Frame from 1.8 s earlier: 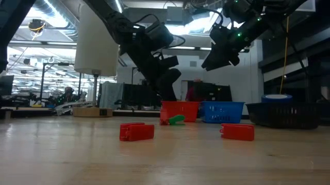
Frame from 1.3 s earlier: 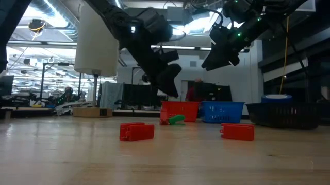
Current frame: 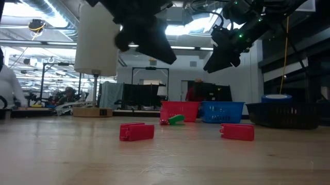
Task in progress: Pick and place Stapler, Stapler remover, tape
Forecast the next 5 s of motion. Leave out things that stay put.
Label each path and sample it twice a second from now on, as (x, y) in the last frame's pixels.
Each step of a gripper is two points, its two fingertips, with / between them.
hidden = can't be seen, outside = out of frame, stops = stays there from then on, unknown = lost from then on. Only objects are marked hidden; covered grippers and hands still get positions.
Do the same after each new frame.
robot's left gripper: (175, 59)/(172, 62) (161, 79)/(150, 85) (167, 102)/(156, 108) (171, 106)/(161, 113) (170, 119)/(160, 125) (171, 117)/(162, 123) (171, 114)/(162, 121) (166, 115)/(157, 120) (166, 114)/(158, 120) (168, 114)/(159, 119) (171, 105)/(163, 110)
robot's right gripper: (206, 67)/(209, 70) (208, 70)/(212, 73) (212, 70)/(214, 73) (239, 58)/(236, 65) (261, 46)/(253, 56) (282, 41)/(266, 51) (299, 64)/(278, 69) (303, 51)/(282, 56) (292, 56)/(276, 61) stops

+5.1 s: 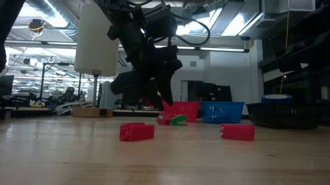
red staple remover: (163, 119) (164, 119) (166, 119) (168, 106) (181, 74) (186, 70) (184, 86) (184, 97) hidden hidden hidden
robot's left gripper: (171, 105)/(163, 110) (169, 118)/(160, 122) (166, 121)/(162, 123) (171, 109)/(169, 110) (183, 75)/(181, 76) (189, 71)/(189, 72) (185, 88)/(186, 89) (184, 99)/(184, 101) (182, 99)/(183, 103) (191, 85)/(192, 89) (203, 73)/(204, 77)

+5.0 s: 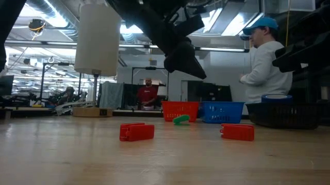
green staple remover: (181, 120) (181, 120) (181, 120) (181, 120) (181, 120) (181, 120) (183, 114) (186, 99) (190, 84) (188, 87) (184, 96)
robot's left gripper: (204, 73)/(204, 77) (202, 72)/(203, 76) (184, 99)/(185, 104) (186, 111)/(188, 115) (189, 124)/(190, 127) (193, 127)/(193, 128) (200, 111)/(200, 112) (204, 84)/(204, 85) (200, 79)/(201, 80) (187, 85)/(188, 86) (183, 97)/(184, 98)

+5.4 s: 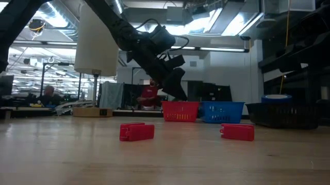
robot's left gripper: (185, 100)/(187, 100) (186, 96)/(189, 97) (191, 80)/(194, 83) (194, 72)/(196, 75) (172, 76)/(178, 78) (149, 94)/(159, 95) (145, 105)/(157, 101) (149, 93)/(157, 86) (152, 82)/(159, 82) (119, 80)/(115, 82) (101, 111)/(94, 116)

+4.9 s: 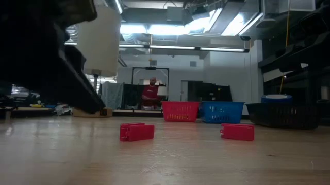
red mini stapler: (137, 132) (137, 132) (139, 131) (142, 130) (154, 127) (170, 119) (182, 106) (188, 84) (190, 83) (188, 92) hidden
robot's left gripper: (103, 106)/(97, 108) (112, 134)/(106, 142) (133, 136)/(139, 146) (144, 133)/(149, 140) (158, 140)/(160, 143) (179, 122)/(181, 124) (191, 110)/(192, 111) (197, 86)/(198, 87) (197, 83)/(198, 84) (195, 96)/(196, 97) (187, 100)/(188, 101)

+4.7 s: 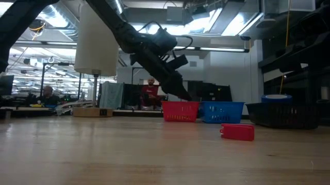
robot's left gripper: (190, 99)/(191, 100) (186, 100)/(187, 101) (186, 98)/(188, 100) (193, 85)/(193, 89) (204, 78)/(202, 82) (219, 69)/(215, 72) (230, 52)/(217, 52) (228, 59)/(211, 60) (240, 93)/(233, 99) (243, 123)/(237, 127) (247, 138)/(244, 142)

